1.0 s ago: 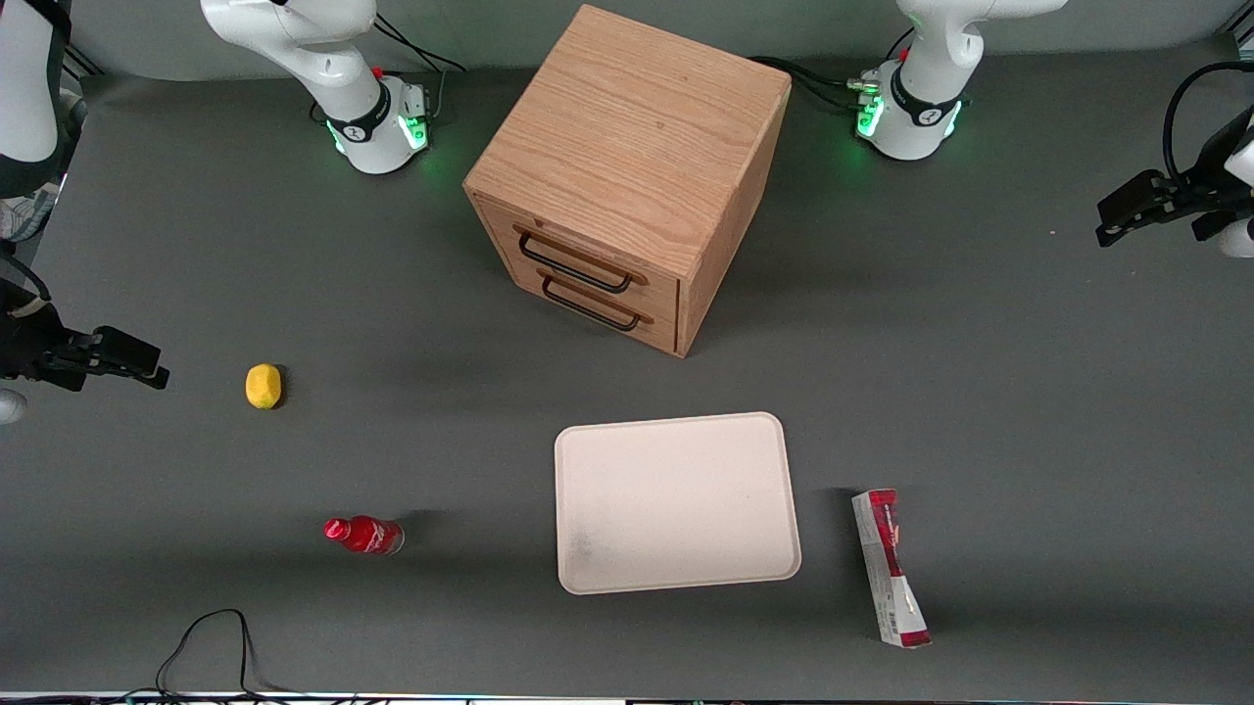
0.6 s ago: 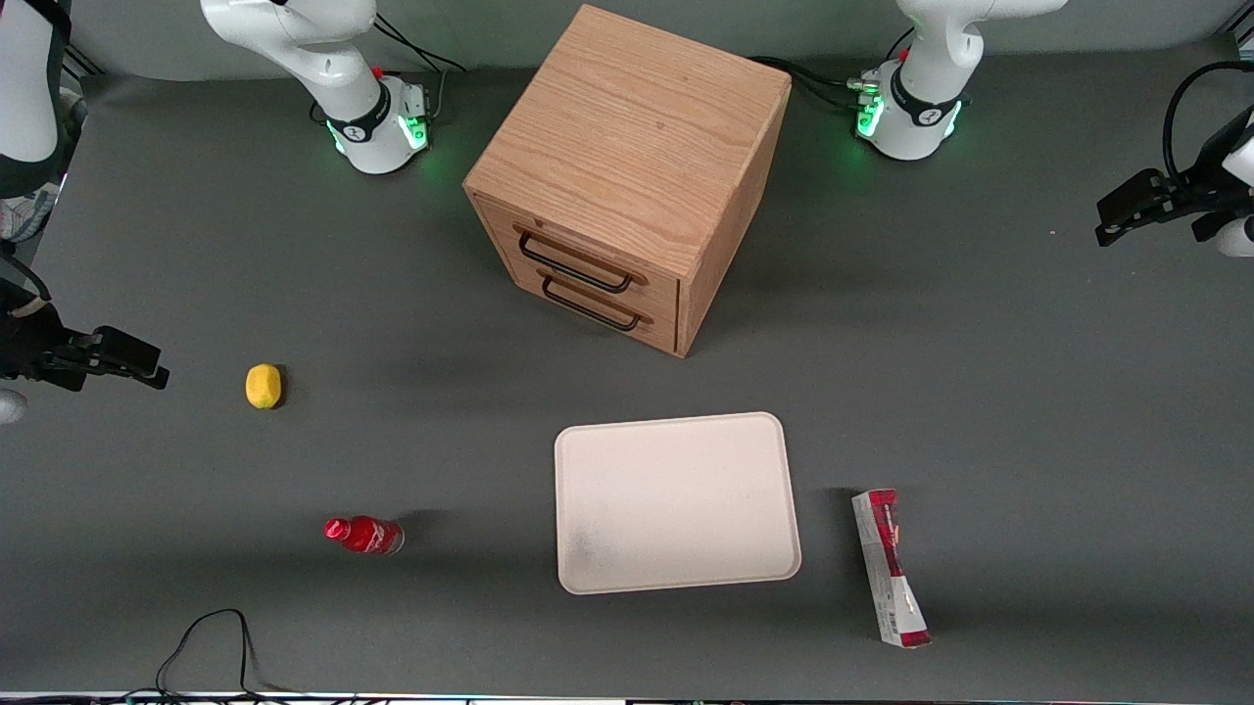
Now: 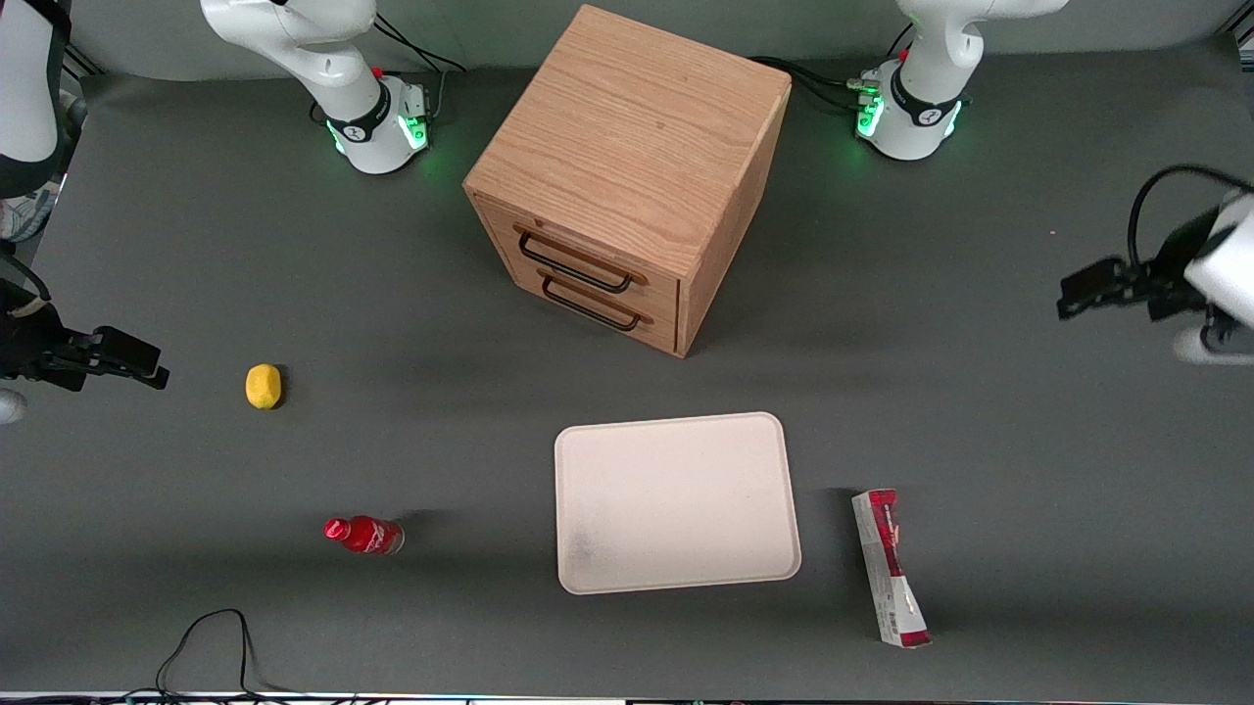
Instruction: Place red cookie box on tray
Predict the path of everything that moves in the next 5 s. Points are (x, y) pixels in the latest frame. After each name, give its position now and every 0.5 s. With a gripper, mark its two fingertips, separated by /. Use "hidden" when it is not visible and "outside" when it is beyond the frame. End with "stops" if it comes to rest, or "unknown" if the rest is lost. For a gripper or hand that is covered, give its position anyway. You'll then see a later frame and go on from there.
red and white cookie box: (890, 568) (890, 568) (890, 568) (890, 568) (893, 568) (912, 571) (895, 558) (818, 520) (772, 506) stops
gripper: (1062, 312)/(1146, 313) (983, 437)/(1060, 434) (918, 518)/(984, 507) (867, 537)/(924, 527) (877, 540)/(896, 537) (893, 547)/(903, 546) (936, 521)/(944, 521) (822, 481)/(829, 480) (754, 484)/(760, 483) (754, 487)/(762, 486) (757, 510)/(809, 501)

